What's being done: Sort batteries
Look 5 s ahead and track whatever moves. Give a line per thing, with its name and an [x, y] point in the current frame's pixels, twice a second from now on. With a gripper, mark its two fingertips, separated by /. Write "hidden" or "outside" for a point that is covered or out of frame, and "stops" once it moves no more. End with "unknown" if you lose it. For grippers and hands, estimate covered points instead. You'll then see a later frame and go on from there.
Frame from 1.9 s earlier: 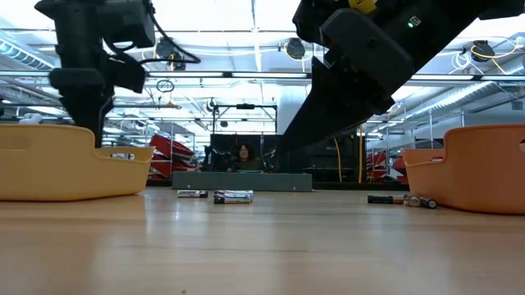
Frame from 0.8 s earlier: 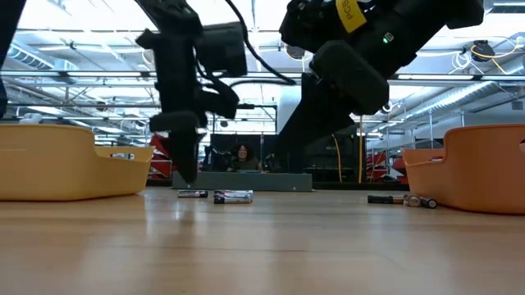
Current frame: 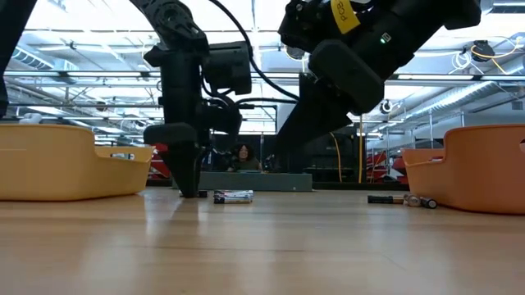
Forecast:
silver and black battery: [193, 194] [197, 181] [126, 136] hidden hidden hidden hidden hidden hidden hidden hidden
silver and black battery: [235, 194] [235, 194] [235, 194] [235, 194] [235, 194] [235, 194] [235, 194] [235, 194] [239, 194] [183, 167] [127, 139]
robot's left gripper: [191, 200]/[188, 203] [202, 184]/[201, 185] [132, 136]/[132, 136] [95, 159]/[95, 159] [128, 123]/[129, 120] [216, 134]/[214, 133] [236, 172]/[236, 173] [238, 184]/[237, 185] [229, 214]/[228, 215] [214, 153]/[214, 154] [117, 146]/[118, 145]
robot's right gripper: [272, 150]/[277, 145] [274, 162]/[282, 156] [275, 153]/[286, 152] [268, 151]/[279, 151] [265, 150]/[276, 150] [268, 140]/[280, 142] [296, 163]/[305, 160] [298, 166]/[307, 162] [298, 166]/[306, 162] [304, 173]/[313, 166] [294, 172]/[303, 166]

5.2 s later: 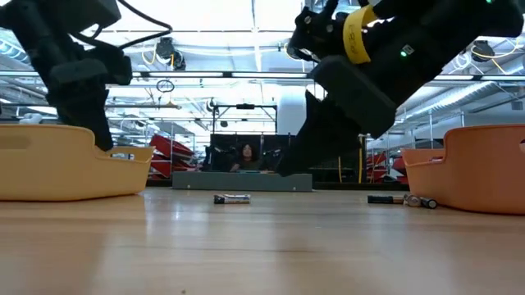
silver and black battery: [232, 199] [232, 199] [232, 199] [225, 186] [217, 171] hidden hidden hidden hidden hidden hidden
robot's left gripper: [110, 150]/[112, 147] [157, 130]/[155, 130] [210, 158]/[205, 160] [239, 188]/[239, 193] [231, 200]/[231, 201] [143, 132]/[143, 132] [100, 147]/[102, 147] [174, 81]/[179, 81] [232, 81]/[234, 82] [230, 86]/[228, 85] [223, 92]/[221, 90]
robot's right gripper: [279, 170]/[288, 164] [277, 173]/[286, 167] [286, 178]/[294, 171] [297, 179]/[303, 171] [296, 178]/[303, 170] [292, 178]/[298, 169] [285, 183]/[290, 175] [313, 123]/[318, 123] [357, 168]/[358, 168] [379, 195]/[374, 191] [380, 204]/[377, 202]

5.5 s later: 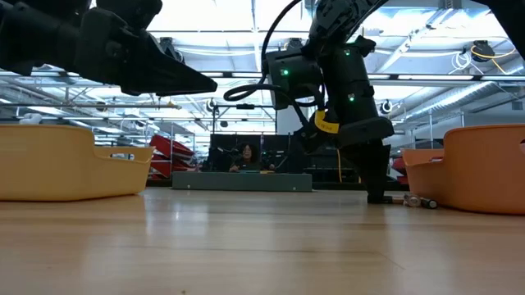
black and copper battery: [386, 200] [354, 139] [477, 124] hidden hidden hidden hidden hidden hidden hidden hidden
black and copper battery: [413, 201] [413, 201] [413, 201] [413, 201] [413, 201] [415, 201] [420, 201] [425, 201] [418, 189] [430, 150] [463, 110]
black and copper battery: [427, 202] [427, 202] [427, 202] [427, 202] [427, 202] [429, 203] [434, 203] [438, 203] [448, 204] [455, 204] [454, 204]
robot's left gripper: [216, 85]/[212, 82] [215, 88]/[211, 86] [217, 81]/[214, 77] [218, 79]/[215, 73] [212, 74]/[205, 68] [211, 84]/[205, 80] [211, 85]/[204, 82] [211, 86]/[204, 83] [211, 87]/[204, 83] [208, 95]/[202, 93] [203, 98]/[193, 90]
robot's right gripper: [377, 218]/[377, 218] [348, 145]/[348, 145] [465, 125]/[466, 125] [425, 113]/[429, 113] [400, 170]/[396, 165] [412, 192]/[411, 188] [424, 208]/[418, 199] [428, 209]/[422, 202] [432, 209]/[425, 203] [398, 135]/[392, 138] [504, 135]/[491, 138]

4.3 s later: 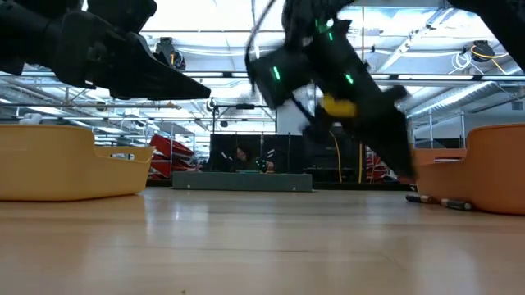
black and copper battery: [409, 177] [463, 110] hidden hidden hidden hidden hidden hidden hidden hidden hidden
robot's left gripper: [209, 92]/[203, 89] [204, 98]/[196, 95] [208, 92]/[199, 83] [210, 97]/[202, 89] [213, 98]/[205, 92] [209, 110]/[202, 106] stops
robot's right gripper: [417, 177]/[408, 175] [468, 106]/[456, 115] outside/[510, 135] [478, 116]/[464, 119] [405, 152]/[387, 149] [408, 187]/[388, 182] [447, 195]/[418, 192] [453, 206]/[420, 200] [446, 209]/[423, 205] [428, 208]/[409, 204] [426, 209]/[407, 206]

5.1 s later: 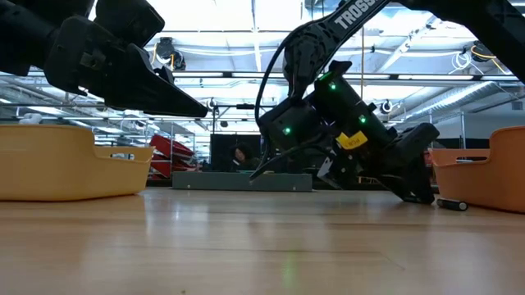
black and copper battery: [419, 198] [419, 198] [401, 195] [413, 138] hidden hidden hidden hidden hidden hidden hidden
robot's right gripper: [424, 209]/[407, 207] [422, 209]/[406, 208] [418, 204]/[403, 203] [422, 146]/[411, 148] [505, 127]/[494, 133] outside [515, 142]/[498, 141] [395, 137]/[391, 143] [389, 168]/[403, 163] [438, 200]/[448, 190] [445, 198]/[454, 190]

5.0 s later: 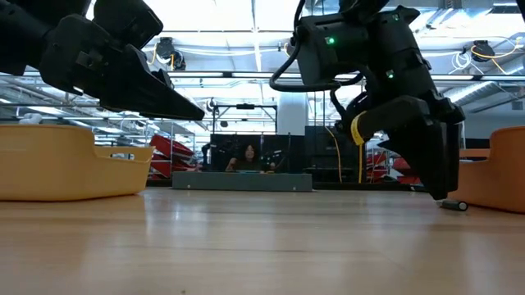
black and copper battery: [452, 204] [442, 204] [429, 203] [409, 200] [397, 196] [391, 192] [401, 177] [491, 131] hidden hidden hidden
robot's left gripper: [203, 114]/[195, 110] [203, 113]/[196, 109] [203, 112]/[196, 108] [204, 112]/[197, 108] [203, 114]/[196, 110] [204, 112]/[197, 108] [203, 114]/[196, 110] [202, 115]/[194, 110] [198, 88]/[192, 80] [165, 41]/[165, 28] [127, 39]/[124, 25]
robot's right gripper: [445, 199]/[454, 190] [459, 222]/[464, 215] [451, 218]/[452, 217] [415, 194]/[422, 189] [397, 200]/[406, 196] [403, 217]/[404, 217] [399, 179]/[399, 179] [503, 117]/[503, 117] [492, 165]/[495, 162] [415, 106]/[415, 105] [409, 42]/[408, 44]

